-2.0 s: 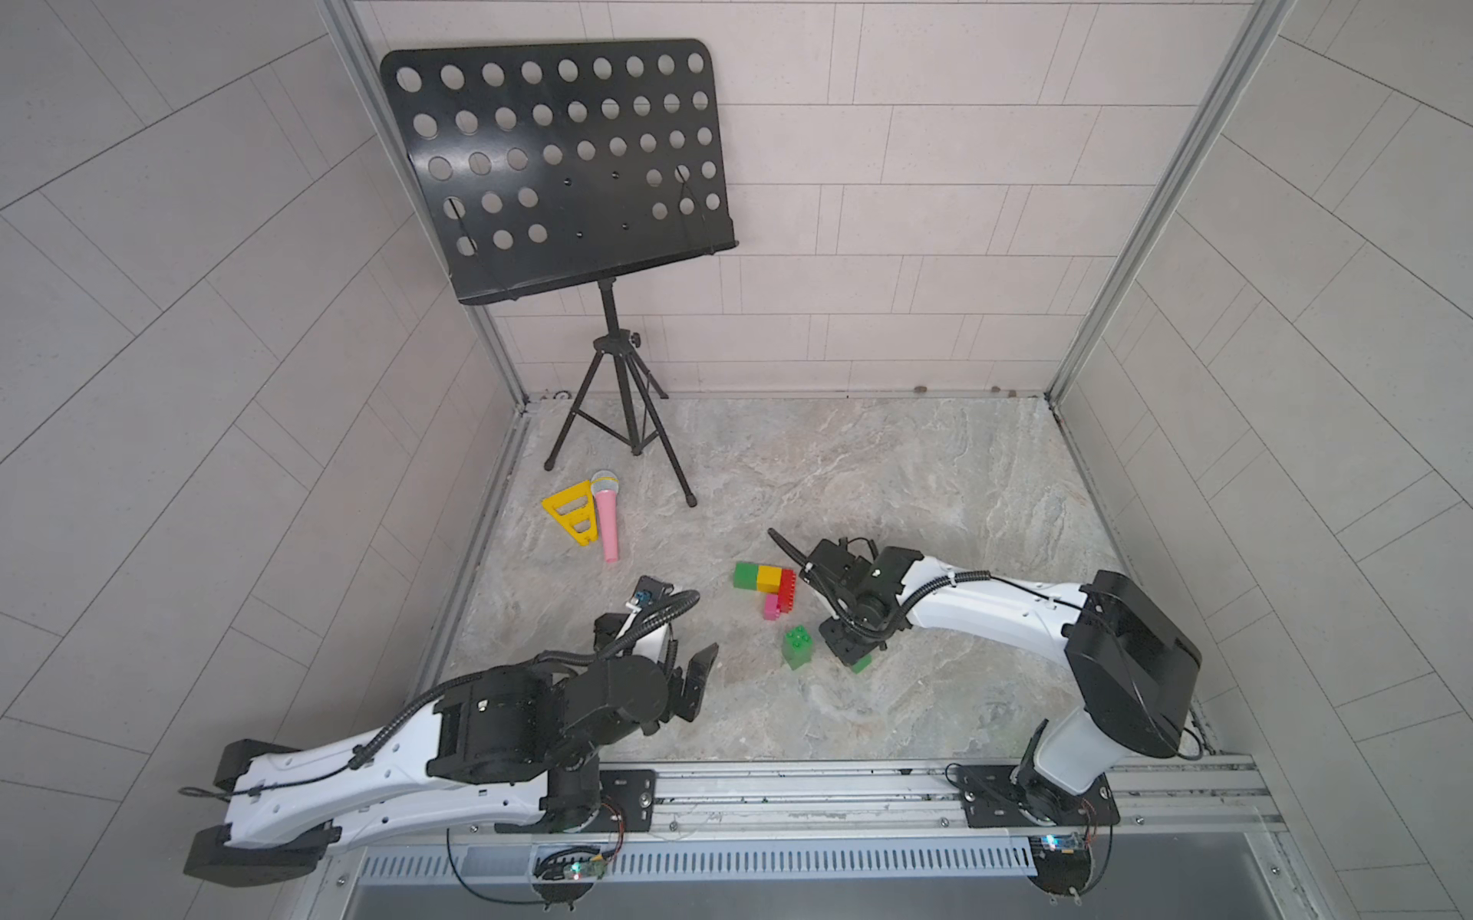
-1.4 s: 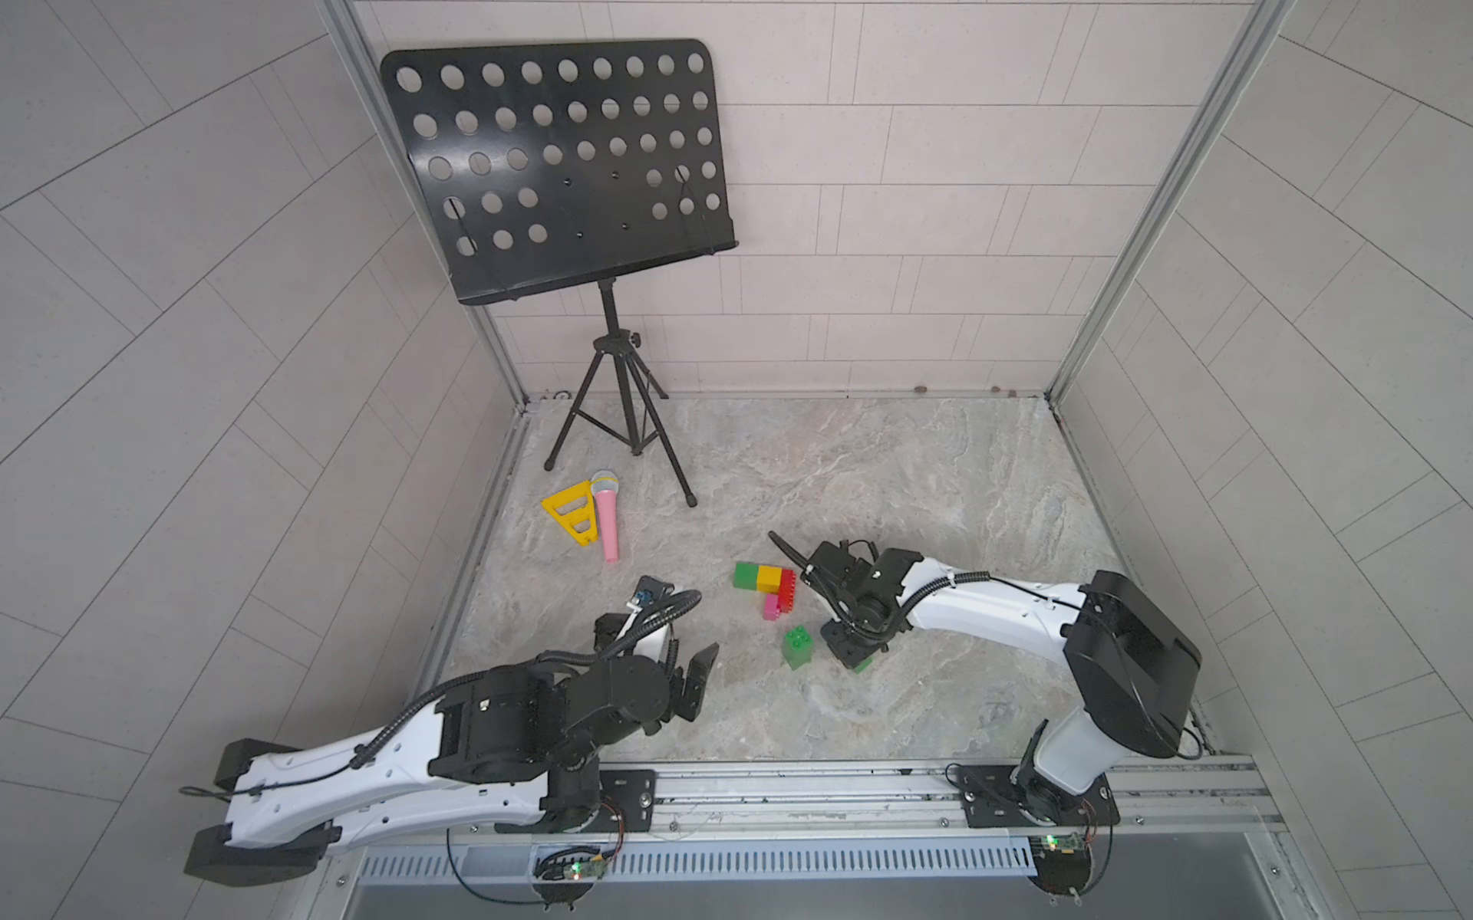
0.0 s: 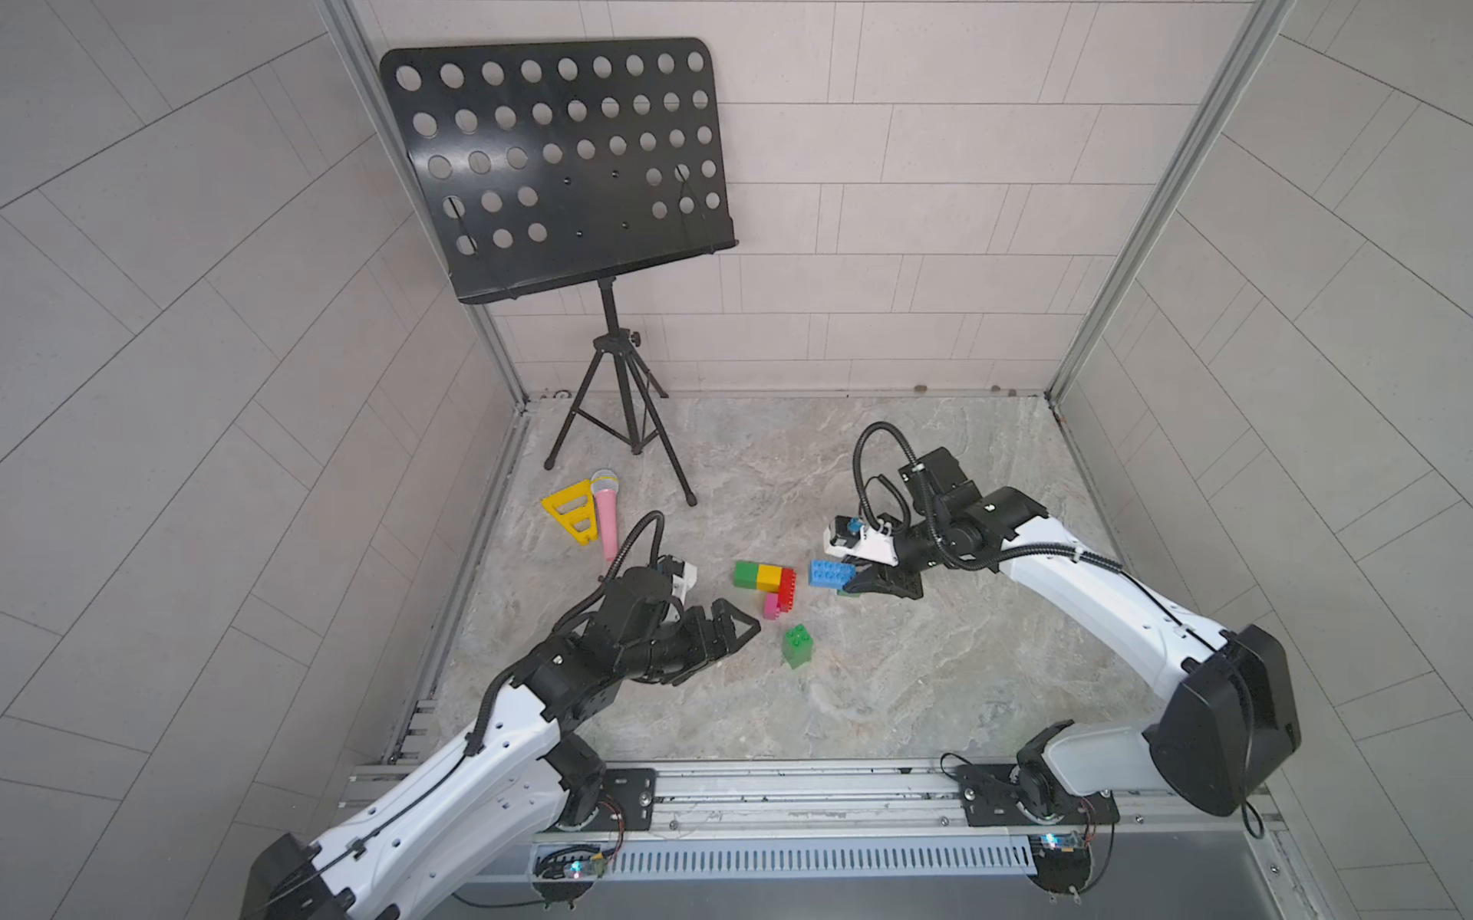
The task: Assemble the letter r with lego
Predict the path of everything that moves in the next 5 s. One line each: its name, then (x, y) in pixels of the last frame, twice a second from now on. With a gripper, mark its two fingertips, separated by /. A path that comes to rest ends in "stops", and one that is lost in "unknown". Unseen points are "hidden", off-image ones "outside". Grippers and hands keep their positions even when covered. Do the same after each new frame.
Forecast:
blue lego brick with small green brick attached: (835, 575) (822, 622) stops
left gripper: (759, 626)/(723, 600) (763, 636)/(753, 612) (769, 635)/(775, 619) (780, 635)/(785, 623) (786, 638)/(791, 627) (785, 637)/(789, 626) (785, 637)/(787, 626) (798, 641)/(791, 627) (806, 644)/(793, 629) (792, 647)/(785, 633) (778, 650)/(777, 638)
right gripper: (845, 589)/(842, 563) (834, 632)/(828, 608) (831, 639)/(824, 616) stops

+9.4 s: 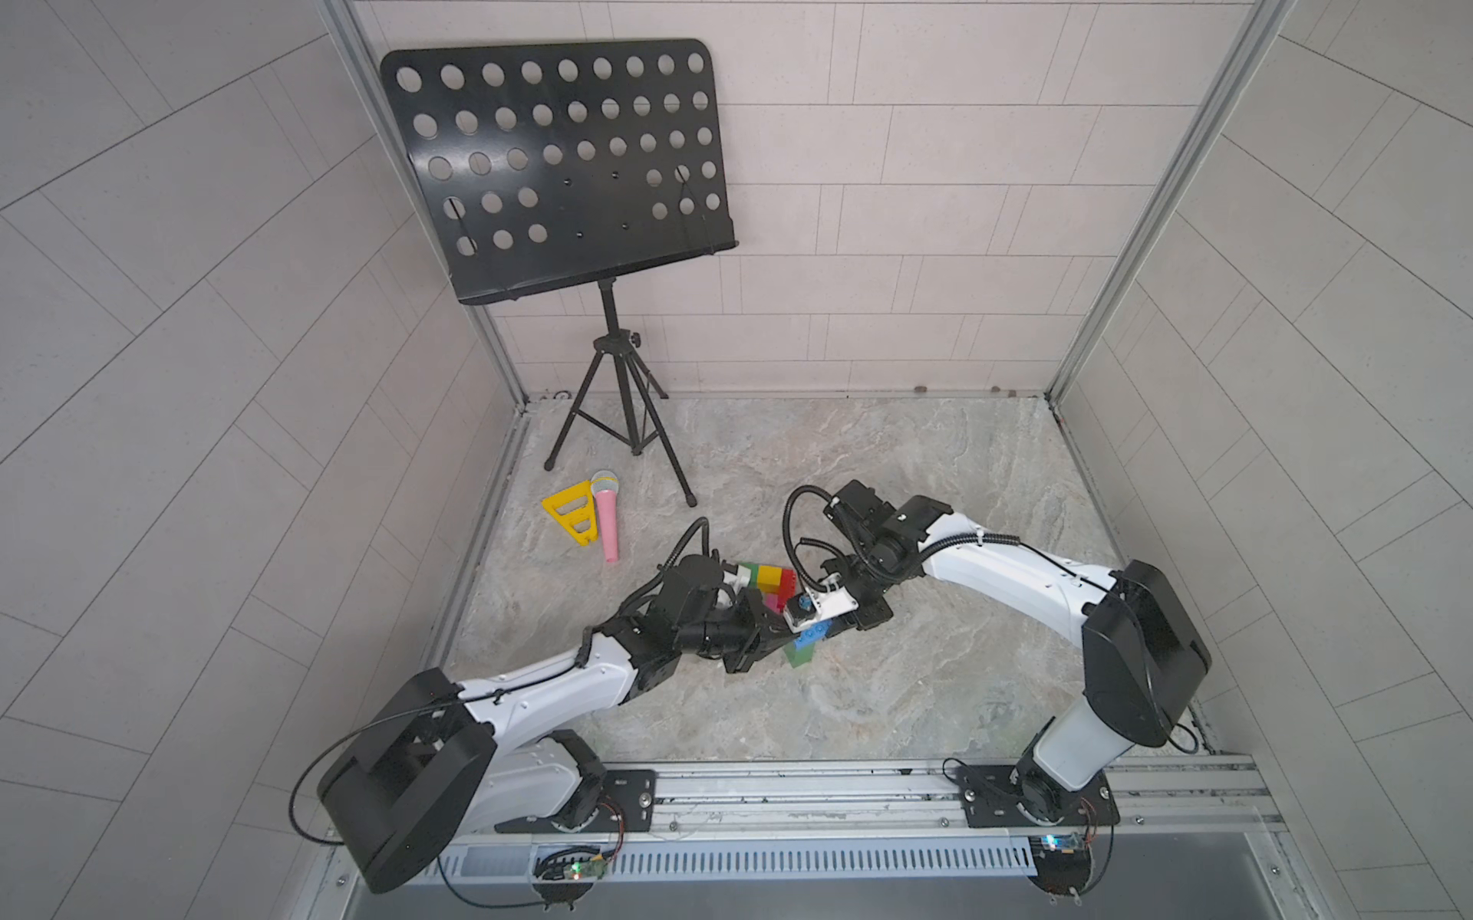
left gripper: (796, 637)/(787, 623) (796, 637)/(787, 623) (795, 637)/(786, 623) (794, 636)/(787, 623) (798, 635)/(790, 623) (801, 634)/(792, 622) (800, 633)/(791, 621) (798, 630)/(788, 616) (772, 615)/(767, 600) (706, 623)/(709, 594) (660, 658)/(662, 610)
right gripper: (826, 637)/(815, 616) (826, 637)/(815, 616) (826, 637)/(815, 616) (826, 637)/(815, 616) (826, 638)/(815, 616) (826, 638)/(816, 615) (825, 640)/(817, 616) (822, 640)/(816, 616) (834, 619)/(813, 591) (845, 613)/(808, 578) (826, 642)/(801, 607)

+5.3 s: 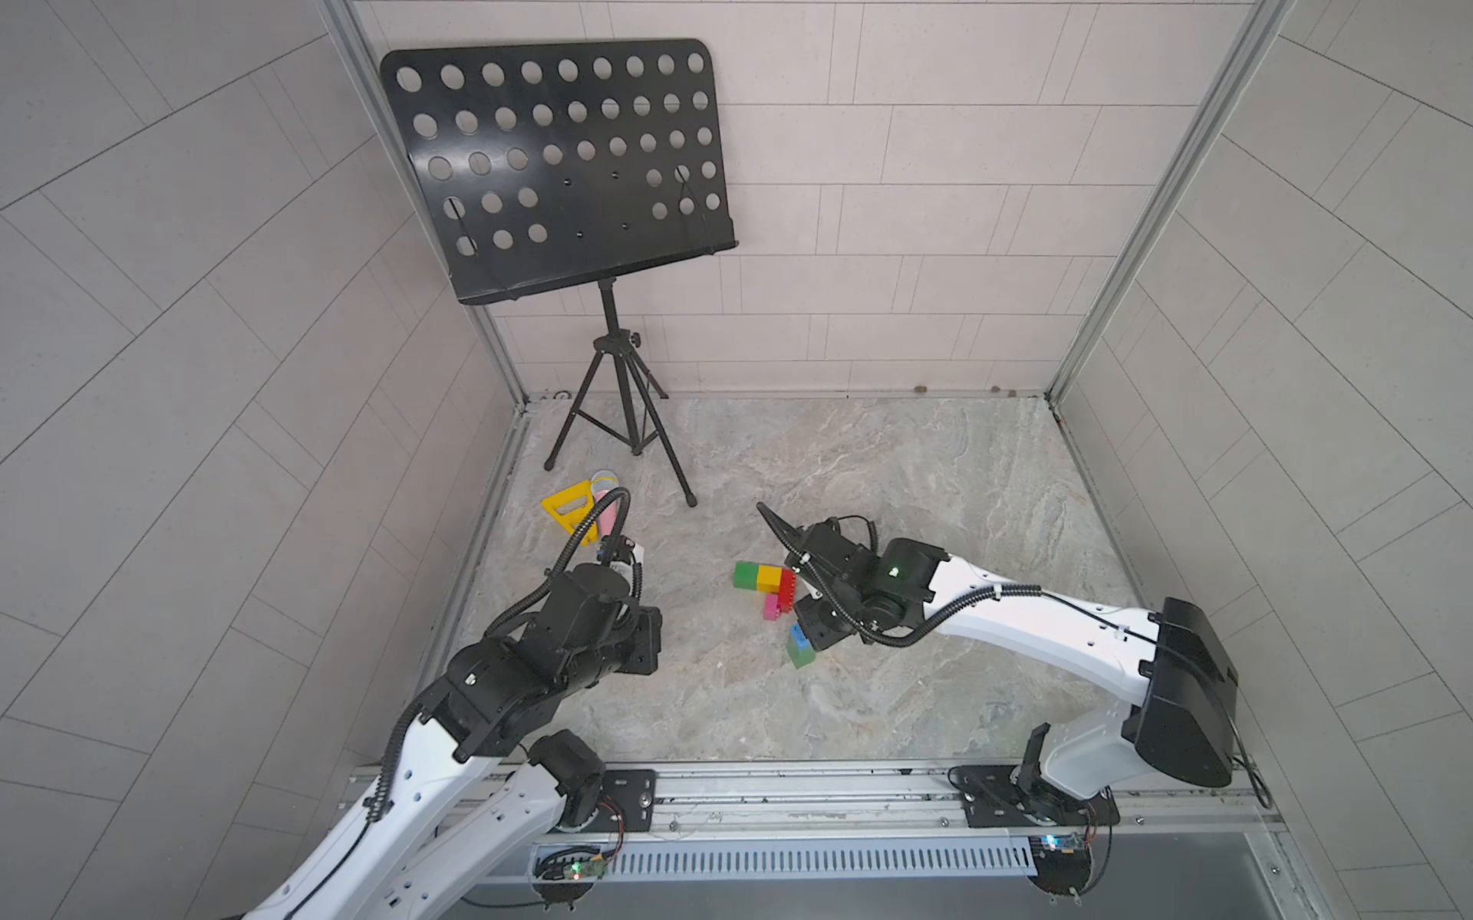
blue lego brick with small green brick attached: (813, 628) (810, 628) (807, 628) (801, 630) (790, 633) (786, 627) (785, 626) hidden (797, 623) (819, 614) (838, 607)
right gripper: (819, 649)/(796, 612) (813, 649)/(789, 614) (808, 652)/(785, 616) (802, 649)/(778, 613) (796, 648)/(771, 612) (802, 668)/(779, 633) (787, 685)/(765, 646) (789, 678)/(769, 640) (804, 664)/(792, 631) (812, 641)/(819, 612) (824, 618)/(847, 593)

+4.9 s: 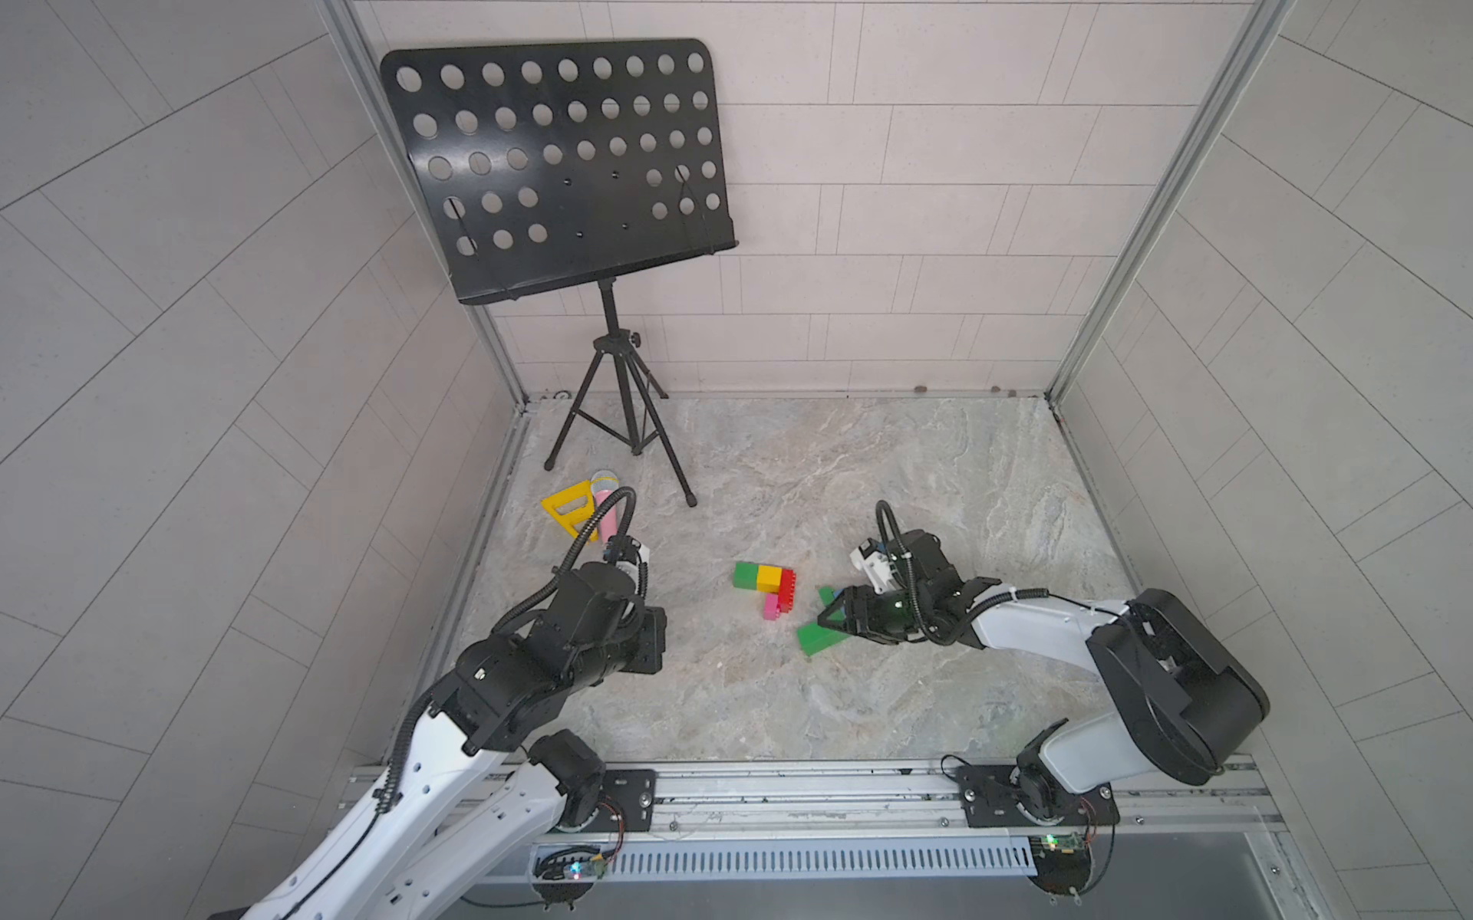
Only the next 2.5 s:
left gripper: (660, 667)/(663, 614) (653, 639)/(651, 593) (636, 569)/(622, 541) (620, 514)/(598, 501) (617, 514)/(598, 504) (628, 520)/(605, 513)
right gripper: (819, 621)/(842, 596) (868, 599)/(888, 575) (930, 579)/(945, 551) (969, 564)/(977, 531) (946, 555)/(951, 518) (946, 557)/(951, 520)

